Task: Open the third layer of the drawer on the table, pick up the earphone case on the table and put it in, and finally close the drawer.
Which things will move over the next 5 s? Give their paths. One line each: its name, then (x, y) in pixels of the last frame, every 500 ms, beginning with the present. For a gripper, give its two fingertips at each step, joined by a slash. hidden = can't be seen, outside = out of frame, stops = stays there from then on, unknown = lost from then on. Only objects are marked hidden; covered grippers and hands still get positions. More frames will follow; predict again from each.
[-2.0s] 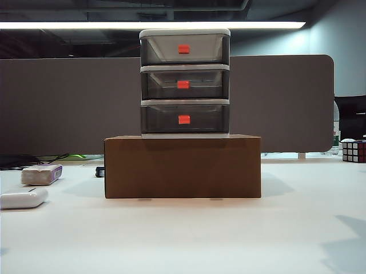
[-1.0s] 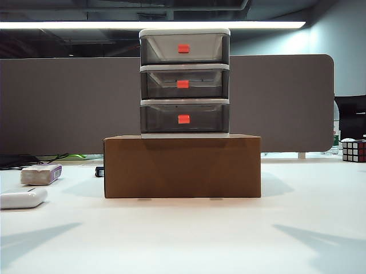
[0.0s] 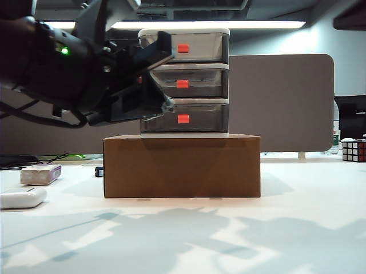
robot's left gripper: (161, 110)/(172, 107) (158, 103)/(171, 99) (161, 123)/(193, 119) (172, 119)/(202, 114) (170, 120)/(195, 116) (177, 123)/(198, 118) (180, 123)/(197, 119) (185, 121)/(189, 120) (183, 121)/(187, 120) (183, 121)/(188, 120) (189, 121)/(193, 121)
robot's right gripper: (334, 28)/(334, 28) (290, 51)/(290, 51) (279, 68)/(279, 68) (279, 67)/(279, 67) (279, 67)/(279, 67) (279, 67)/(279, 67) (279, 67)/(279, 67) (277, 65)/(277, 65) (235, 62)/(235, 62) (216, 69)/(216, 69) (215, 71)/(215, 71)

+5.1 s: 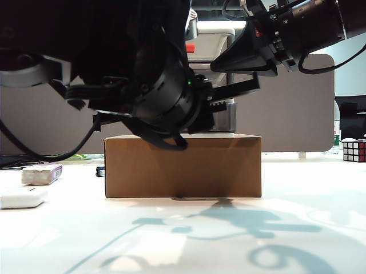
white earphone case: (22, 198) (22, 198) (22, 198) (22, 198) (22, 198) (22, 198) (22, 198) (28, 198) (33, 198) (37, 197) (43, 196)
robot's left gripper: (191, 122)/(195, 121) (196, 124)/(202, 123) (191, 107)/(223, 99) (74, 36)/(104, 32) outside/(5, 71) outside/(6, 136) (13, 182)/(20, 188) (24, 196)/(28, 205) (33, 193)/(36, 205) (43, 192)/(49, 205) (51, 197)/(55, 203)
robot's right gripper: (215, 71)/(215, 71) (215, 71)/(215, 71) (214, 71)/(214, 71) (212, 72)/(212, 72) (211, 72)/(211, 72) (210, 71)/(210, 71) (212, 81)/(212, 81) (213, 86)/(213, 86) (213, 86)/(213, 86) (213, 86)/(213, 86) (214, 90)/(214, 90)

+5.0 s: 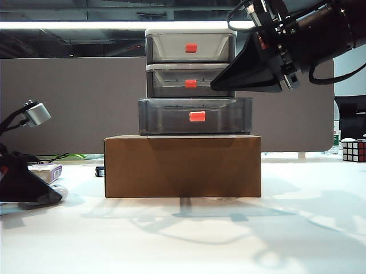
white earphone case: (43, 196) (90, 107) (179, 67) (197, 118) (198, 123) (198, 123) (194, 122) (193, 122) (192, 122) stops
translucent drawer with red handle: (195, 116) (195, 116) (195, 116) (195, 116) (195, 116) (195, 116) (191, 117) (191, 117) (189, 117) stops
robot's left gripper: (50, 197)/(55, 202) (95, 94)/(99, 97) (194, 69)/(202, 71) (193, 88)/(204, 88) (163, 67)/(164, 64) (167, 113)/(169, 111) (166, 115)/(168, 114) (182, 126)/(185, 126) (180, 120)/(182, 120) (172, 126)/(175, 127) (167, 123)/(170, 123)
robot's right gripper: (214, 90)/(214, 90) (212, 88)/(212, 88) (216, 68)/(216, 68) (225, 38)/(225, 38) (225, 38)/(225, 38) (225, 33)/(225, 33) (217, 11)/(217, 11) (213, 11)/(213, 11) (213, 15)/(213, 15) (214, 19)/(214, 19) (218, 16)/(218, 16)

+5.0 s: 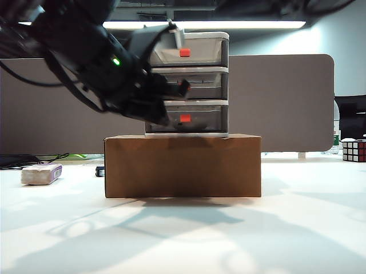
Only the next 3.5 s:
robot's left gripper: (166, 122)/(169, 122) (75, 45)/(78, 44) (26, 81)/(28, 80) (10, 109)/(14, 109) outside outside outside outside
robot's right gripper: (219, 13)/(219, 13) outside (343, 74)/(343, 74) (356, 114)/(356, 114) outside outside outside outside

